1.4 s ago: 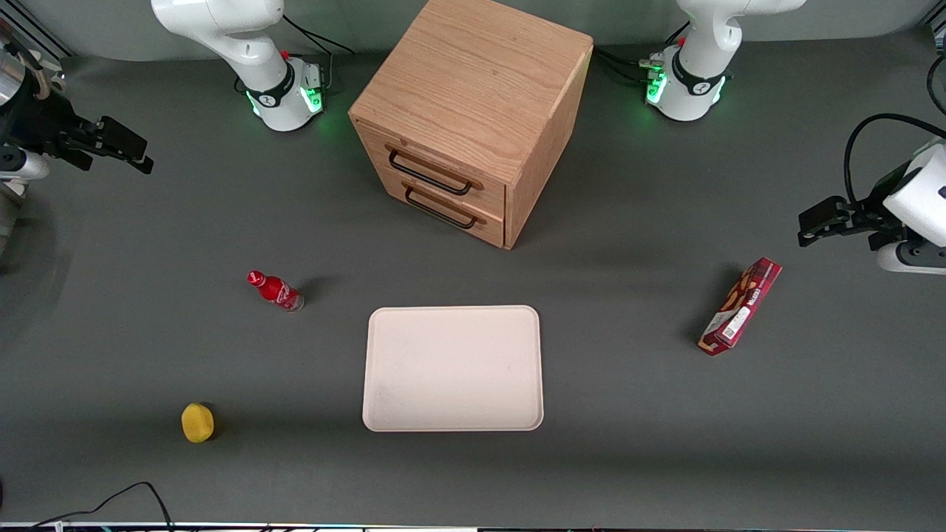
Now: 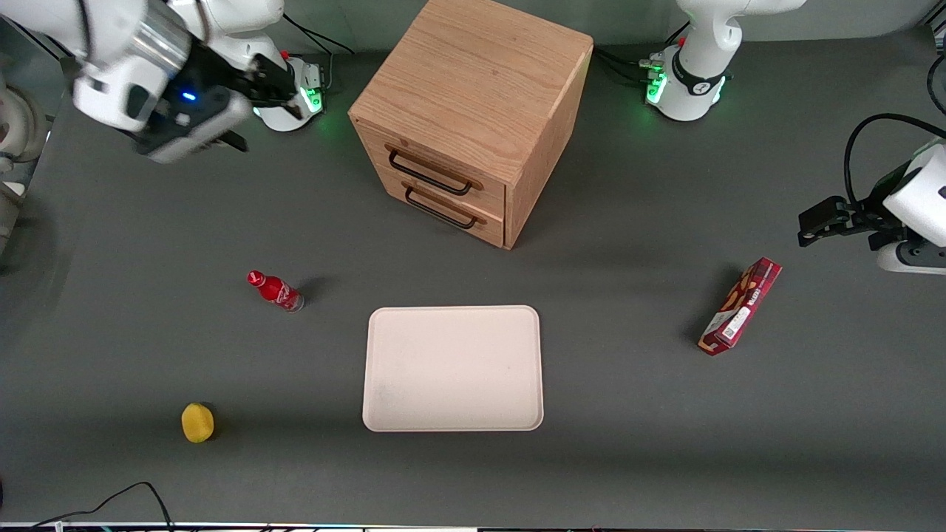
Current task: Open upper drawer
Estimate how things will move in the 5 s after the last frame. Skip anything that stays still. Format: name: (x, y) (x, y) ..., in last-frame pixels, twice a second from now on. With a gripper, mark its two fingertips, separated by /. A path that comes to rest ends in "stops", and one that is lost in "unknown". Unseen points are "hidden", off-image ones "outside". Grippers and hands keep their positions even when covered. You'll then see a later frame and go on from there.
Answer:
wooden upper drawer with black handle: (460, 126) (460, 126) (460, 126) (460, 126) (460, 126) (452, 139) (443, 156) (431, 175) (417, 199) (404, 220) (399, 225)
left gripper: (300, 109)/(293, 83) (366, 138)/(360, 120) (407, 153)/(406, 139) (421, 162)/(421, 149) (425, 170)/(426, 158) (416, 187)/(417, 176) (403, 207)/(405, 196) (389, 231)/(390, 221) (371, 262)/(371, 251) (354, 287)/(353, 275) (338, 281)/(332, 264)

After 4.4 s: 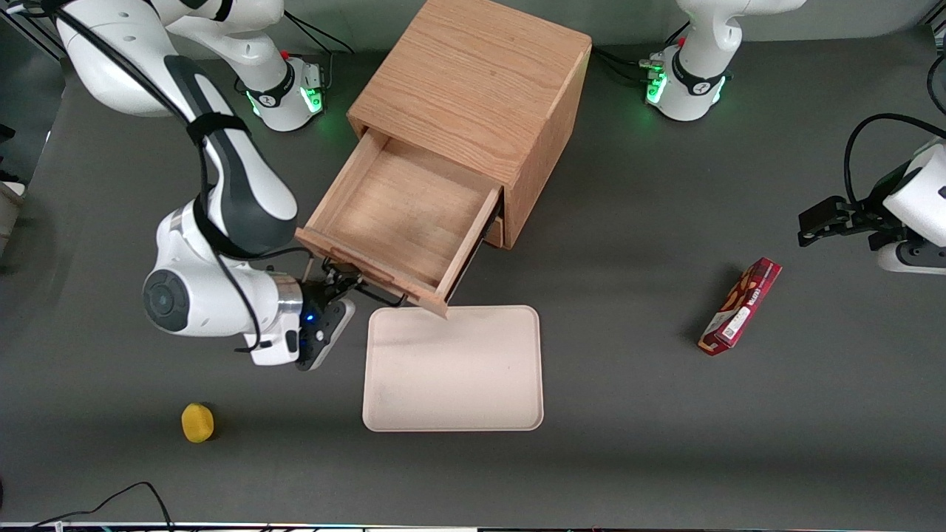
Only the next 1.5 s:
left gripper: (356, 287)/(356, 275) (341, 289)/(337, 274) (321, 245)/(310, 221) (248, 202)/(244, 177)

